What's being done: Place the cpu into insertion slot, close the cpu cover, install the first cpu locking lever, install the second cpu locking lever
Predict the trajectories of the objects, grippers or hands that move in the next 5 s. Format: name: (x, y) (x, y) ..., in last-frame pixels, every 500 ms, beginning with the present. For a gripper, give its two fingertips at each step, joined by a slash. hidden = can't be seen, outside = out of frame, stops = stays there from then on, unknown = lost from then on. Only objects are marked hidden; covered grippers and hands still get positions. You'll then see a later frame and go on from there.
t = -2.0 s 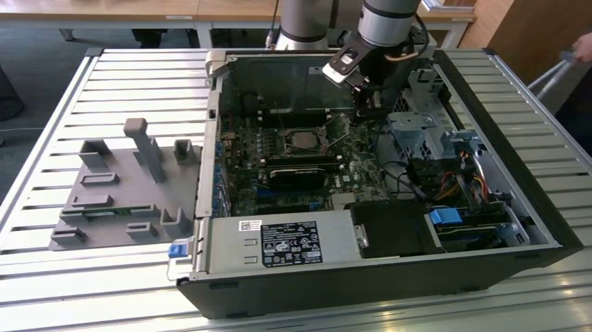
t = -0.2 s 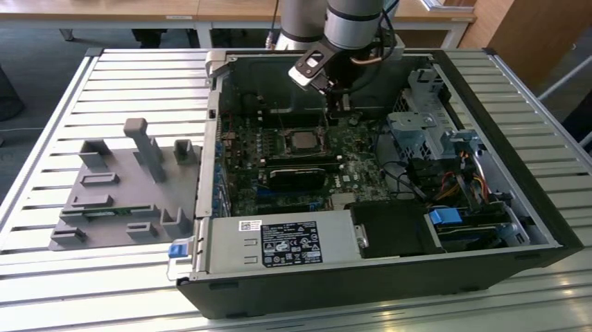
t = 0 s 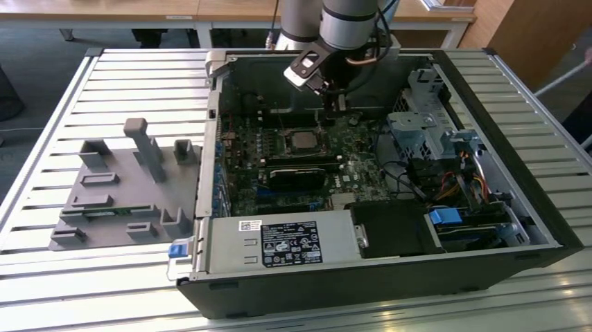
first metal CPU locking lever: (321, 136) (312, 142) stops
gripper: (332, 139)/(332, 139) (325, 140)/(324, 140) (319, 142)/(319, 142) (316, 142)/(316, 142) (313, 143)/(313, 142) (311, 143)/(311, 143) (310, 143)/(309, 143) (309, 143)/(309, 143) (310, 140)/(310, 140) (310, 136)/(310, 136) (310, 132)/(310, 132)

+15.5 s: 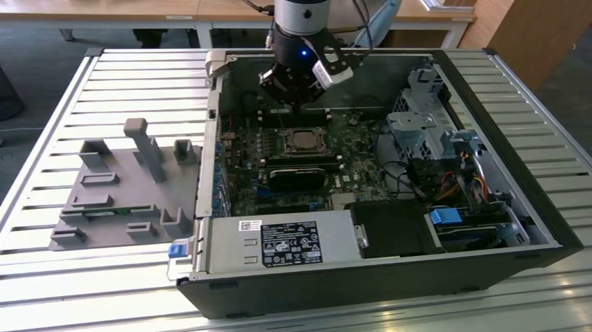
gripper: (297, 135)/(297, 135) (291, 135)/(291, 135) (288, 135)/(288, 135) (285, 134)/(285, 134) (281, 135)/(280, 135) (278, 136)/(277, 136) (275, 136)/(275, 136) (273, 134)/(272, 134) (272, 132)/(272, 132) stops

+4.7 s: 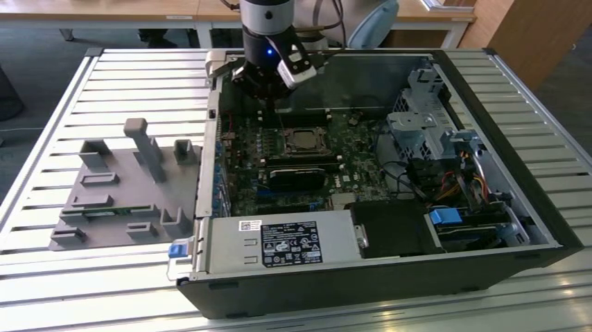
second metal CPU locking lever: (280, 117) (280, 117) (281, 117) (282, 116) (286, 116) (290, 116) (296, 120) stops
gripper: (272, 130)/(271, 130) (272, 129)/(271, 129) (274, 129)/(274, 129) (277, 128)/(277, 128) (281, 127)/(281, 127) (286, 127)/(286, 127) (292, 127)/(292, 127) (294, 126)/(293, 126) (294, 128)/(294, 128) stops

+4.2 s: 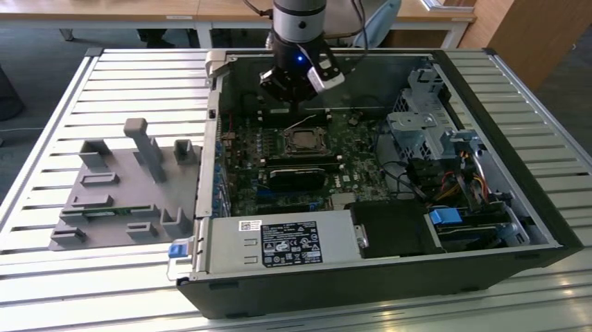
gripper: (294, 128)/(294, 128) (297, 129)/(296, 129) (298, 130)/(298, 130) (300, 130)/(300, 130) (302, 131)/(302, 131) (303, 132)/(303, 132) (304, 132)/(304, 132) (305, 132)/(305, 132) (307, 133)/(307, 133) stops

